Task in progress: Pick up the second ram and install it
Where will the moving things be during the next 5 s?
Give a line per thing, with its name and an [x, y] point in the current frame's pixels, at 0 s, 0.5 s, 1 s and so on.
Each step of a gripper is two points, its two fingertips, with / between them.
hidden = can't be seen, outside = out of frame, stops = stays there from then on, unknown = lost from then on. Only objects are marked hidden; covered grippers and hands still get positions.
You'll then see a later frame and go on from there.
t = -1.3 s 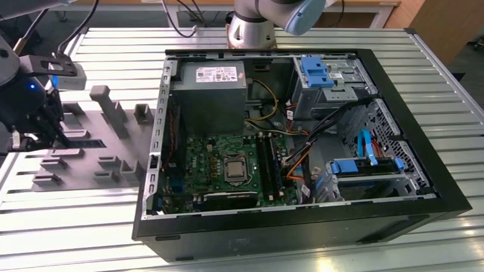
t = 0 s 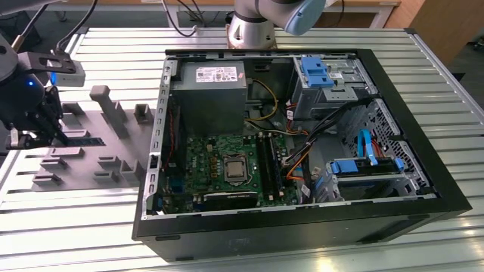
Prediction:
RAM stick: [66, 143] [65, 142] [64, 141] [63, 139] [61, 137] [60, 135] [59, 133] [58, 132] [56, 130] stops
gripper: [65, 149]/[64, 151] [64, 148]/[63, 150] [63, 146]/[62, 148] [62, 145]/[61, 147] [60, 143]/[59, 145] [59, 142]/[58, 144] [57, 140]/[57, 142] [56, 139]/[55, 141] [55, 137]/[54, 139] stops

